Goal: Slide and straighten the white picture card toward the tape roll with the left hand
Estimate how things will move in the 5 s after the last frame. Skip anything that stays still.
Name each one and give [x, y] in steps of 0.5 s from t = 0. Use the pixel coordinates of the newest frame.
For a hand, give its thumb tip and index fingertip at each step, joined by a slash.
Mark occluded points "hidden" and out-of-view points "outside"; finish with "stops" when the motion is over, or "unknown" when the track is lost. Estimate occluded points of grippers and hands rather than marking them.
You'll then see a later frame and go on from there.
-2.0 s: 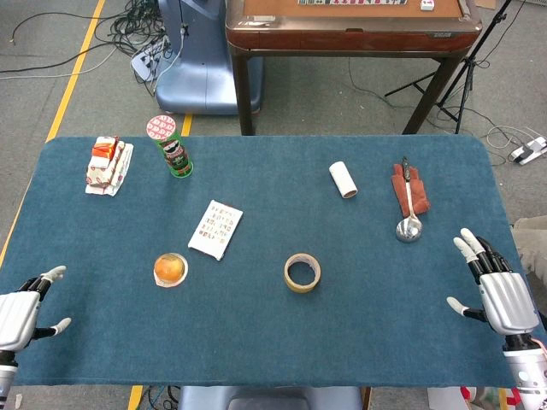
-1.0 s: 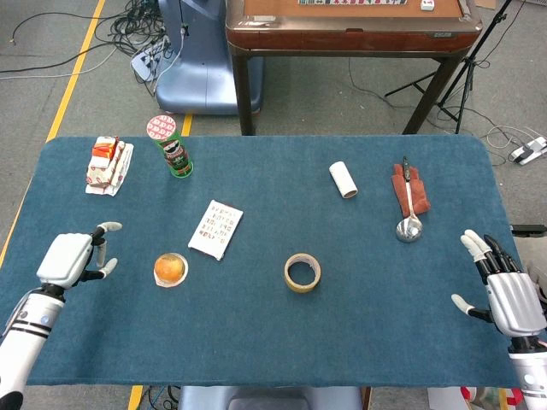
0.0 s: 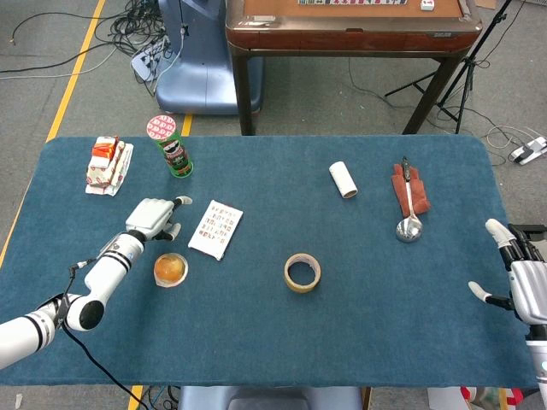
white picture card: [215, 230] [215, 230] [215, 230] [215, 230] [215, 230] [215, 230] [216, 234] [215, 236] [215, 236] [216, 238] [217, 244]
left robot hand: [179, 225]/[191, 201] [190, 227]/[203, 203] [197, 225]/[209, 202] [201, 223]/[213, 201] [209, 221]/[221, 196] [214, 223]/[227, 202] [220, 230]/[234, 209] [220, 224]/[233, 203] [206, 226]/[217, 207] [206, 233]/[218, 213] [213, 238]/[225, 220]
right robot hand: [470, 284]/[488, 224] [478, 278]/[499, 219] [481, 278]/[503, 219] [484, 276]/[507, 218] [488, 275]/[513, 216] stops

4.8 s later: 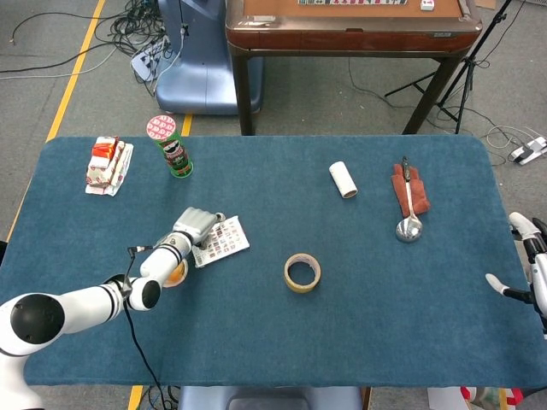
white picture card: [217, 242] [217, 249] [217, 249] [217, 249] [217, 249] [219, 251] [228, 257] [232, 260] [232, 260] [233, 263] [236, 267]
left robot hand: [211, 237]/[224, 219] [215, 239]/[227, 222] [199, 238]/[210, 222] [187, 238]/[197, 222] [190, 240]/[200, 227] [194, 244]/[203, 232] [205, 249]/[212, 243] [213, 249]/[223, 240] [215, 251]/[227, 238] [217, 257]/[231, 242] [206, 256]/[222, 239]

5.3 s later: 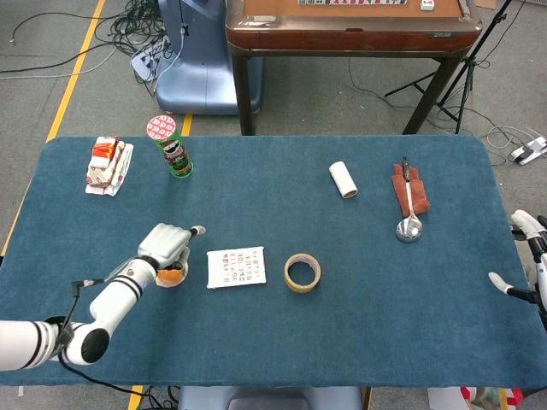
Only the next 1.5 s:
left robot hand: [187, 250]/[204, 231] [119, 275]/[133, 247] [72, 306]/[80, 278] [50, 312]/[56, 283]
right robot hand: [490, 274]/[513, 215] [481, 279]/[499, 222] [482, 285]/[496, 228] [490, 287]/[504, 231]

